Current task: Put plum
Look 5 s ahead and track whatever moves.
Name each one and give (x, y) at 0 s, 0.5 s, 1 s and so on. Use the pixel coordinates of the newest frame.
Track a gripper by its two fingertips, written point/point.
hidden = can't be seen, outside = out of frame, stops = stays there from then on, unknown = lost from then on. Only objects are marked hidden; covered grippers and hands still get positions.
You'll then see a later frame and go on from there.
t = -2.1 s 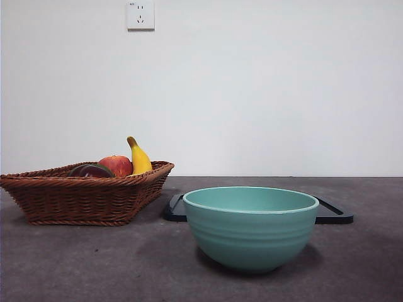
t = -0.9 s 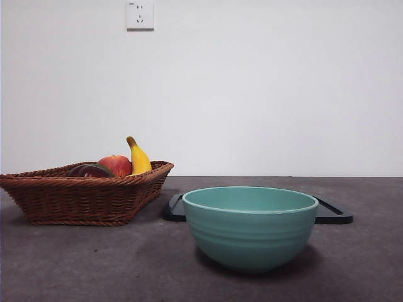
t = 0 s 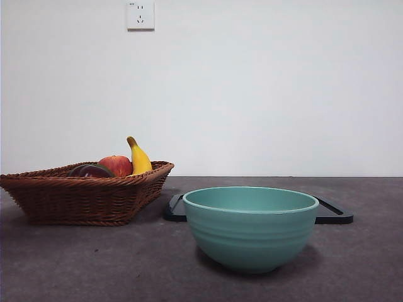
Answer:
dark red plum: (93, 182) (93, 182) (93, 182) (93, 182) (93, 182) (93, 182) (93, 182) (102, 156) (159, 84) (232, 147) (247, 203)
left gripper: outside outside (16, 77)/(63, 52) (36, 109)/(79, 91) (68, 159)/(105, 154) (76, 181)/(110, 179) (77, 185)/(108, 184) (87, 159)/(115, 154) (137, 85)/(171, 68) (207, 148)/(247, 133) (224, 198)/(263, 200)

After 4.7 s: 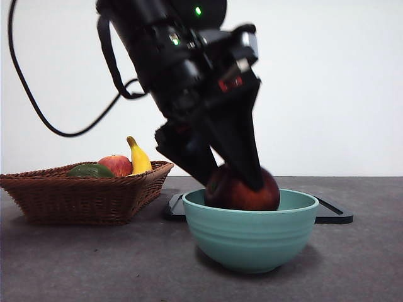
dark red plum: (242, 194) (249, 208) (247, 219) (246, 221) stops
left gripper: (220, 191)/(258, 188) (226, 202)/(265, 208) (229, 205)/(270, 215) (230, 135)/(269, 126) (143, 43)/(174, 19) (85, 54)/(109, 1) (59, 72)/(79, 0) stops
right gripper: outside outside outside outside outside outside outside (319, 77)/(359, 106) (276, 166)/(313, 177) (274, 199)/(298, 199) (278, 203)/(286, 199)

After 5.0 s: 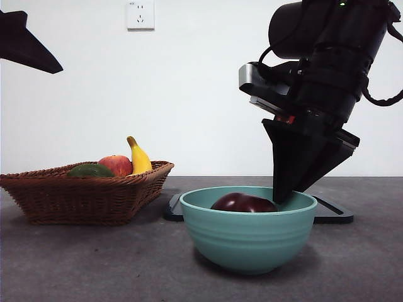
dark red plum: (244, 222) (238, 200) (253, 142) (242, 181) stops
teal bowl: (248, 228) (241, 209) (254, 149) (246, 186) (246, 189) stops
left gripper: (59, 72)/(79, 0) (59, 72)/(79, 0) (59, 72)/(79, 0) (60, 72)/(79, 0) (60, 71)/(79, 0) (60, 71)/(80, 0) (66, 69)/(85, 0) (71, 67)/(91, 0) (106, 49)/(131, 0) (175, 58)/(209, 28) (215, 131)/(254, 113)
right gripper: (278, 203)/(286, 200) (273, 185)/(280, 183) (282, 137)/(287, 137) (272, 173)/(277, 173) (270, 121)/(282, 124) outside outside (390, 13)/(399, 36) stops

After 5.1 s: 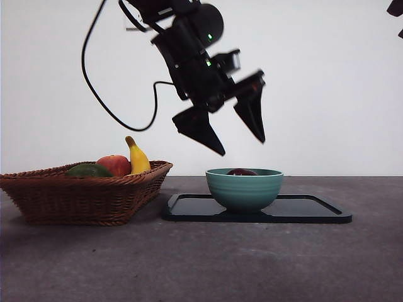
dark red plum: (242, 184) (242, 184) (242, 184) (232, 183) (239, 179) (238, 94) (155, 25) (84, 0) (60, 62) (71, 143) (75, 181)
teal bowl: (246, 190) (246, 190) (246, 190) (238, 186) (246, 190) stops
left gripper: (224, 155)/(263, 142) (227, 176)/(267, 169) (229, 182)/(269, 180) (221, 183)/(262, 177) (228, 177)/(263, 179) (228, 93)/(262, 93) outside outside (50, 104)/(91, 103) (60, 140)/(98, 138) (63, 179)/(101, 177)
right gripper: (389, 13)/(399, 35) (391, 13)/(401, 36) (391, 13)/(401, 36) (391, 13)/(401, 36) (390, 13)/(400, 36) (390, 13)/(400, 36) (390, 13)/(400, 37) (384, 10)/(394, 33) (380, 8)/(390, 31) stops

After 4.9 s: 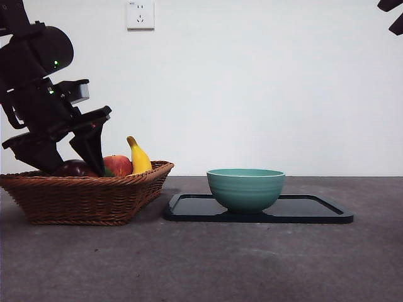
teal bowl: (246, 190) (246, 190) (246, 190) (246, 190) (246, 190) (246, 190) (246, 190) (246, 190) (246, 190) (246, 190) (248, 147)
left gripper: (64, 177)/(102, 176) (59, 185)/(99, 182) (63, 168)/(104, 159) (73, 94)/(109, 66) (41, 43)/(66, 6) (25, 35)/(46, 0) stops
right gripper: (380, 8)/(390, 31) (380, 8)/(390, 31) (380, 8)/(390, 31) (375, 5)/(386, 28) (372, 3)/(383, 26) (373, 5)/(384, 27) (331, 6)/(354, 25) (285, 82)/(308, 93) (274, 150)/(297, 157) (273, 180)/(283, 184) (275, 139)/(280, 140)

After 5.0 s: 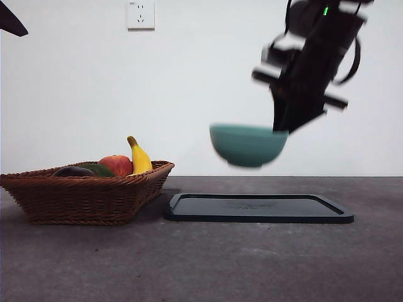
teal bowl: (248, 145) (269, 109) (271, 128) (259, 205) (259, 227) stops
left gripper: (25, 35)/(46, 0) (25, 35)/(46, 0) (25, 35)/(46, 0) (25, 35)/(46, 0) (25, 35)/(46, 0) (25, 35)/(46, 0) (25, 35)/(46, 0) (25, 35)/(46, 0) (26, 33)/(46, 0) (35, 14)/(44, 1) (38, 9)/(42, 3)
right gripper: (275, 137)/(280, 138) (300, 96)/(307, 97) (304, 112)/(312, 113) (291, 188)/(299, 186) (291, 209)/(299, 205) (283, 211)/(309, 207) (283, 114)/(314, 122) (309, 45)/(330, 63) (327, 0)/(342, 23) (327, 0)/(336, 12) (328, 1)/(332, 6)

